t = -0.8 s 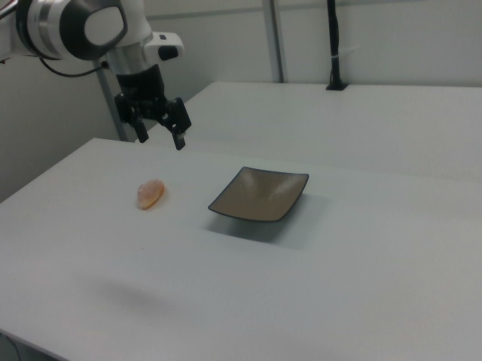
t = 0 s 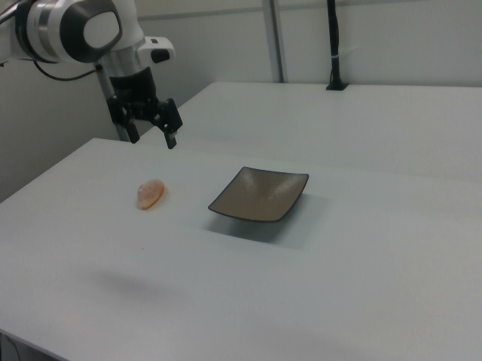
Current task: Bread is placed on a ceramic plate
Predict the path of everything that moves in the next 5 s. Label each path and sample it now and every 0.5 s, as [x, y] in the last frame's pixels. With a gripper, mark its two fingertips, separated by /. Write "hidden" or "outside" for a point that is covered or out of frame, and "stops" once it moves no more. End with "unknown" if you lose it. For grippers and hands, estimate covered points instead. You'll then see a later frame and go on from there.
bread roll: [151, 194] [151, 194] [151, 194] [151, 194] [151, 194] [150, 194] [150, 194] [149, 193] [143, 169] [135, 140] [177, 144]
gripper: [172, 147]/[139, 142] [156, 123]/[125, 119] [151, 134]/[124, 128] [153, 165]/[128, 161] [158, 184]/[134, 183] [160, 188]/[136, 187] [160, 190]/[141, 190] [155, 190]/[148, 190] [152, 168]/[147, 167] [142, 141]/[136, 139] [170, 135]/[163, 135]

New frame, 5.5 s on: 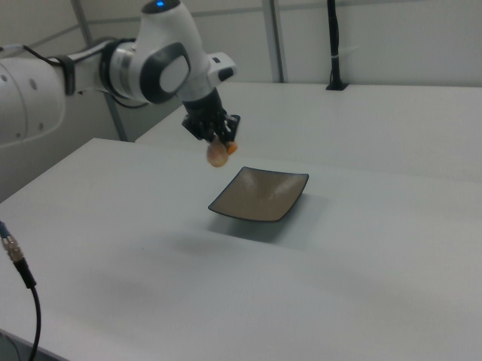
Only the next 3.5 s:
bread roll: [221, 150] [235, 167] [250, 184] [258, 194] stops
gripper: [227, 150]/[220, 150] [267, 170]/[260, 170] [270, 183]/[262, 182] [266, 190]/[255, 189] [273, 193]/[246, 190] [272, 171]/[243, 168] [233, 136]/[200, 127] [163, 139]/[129, 128]

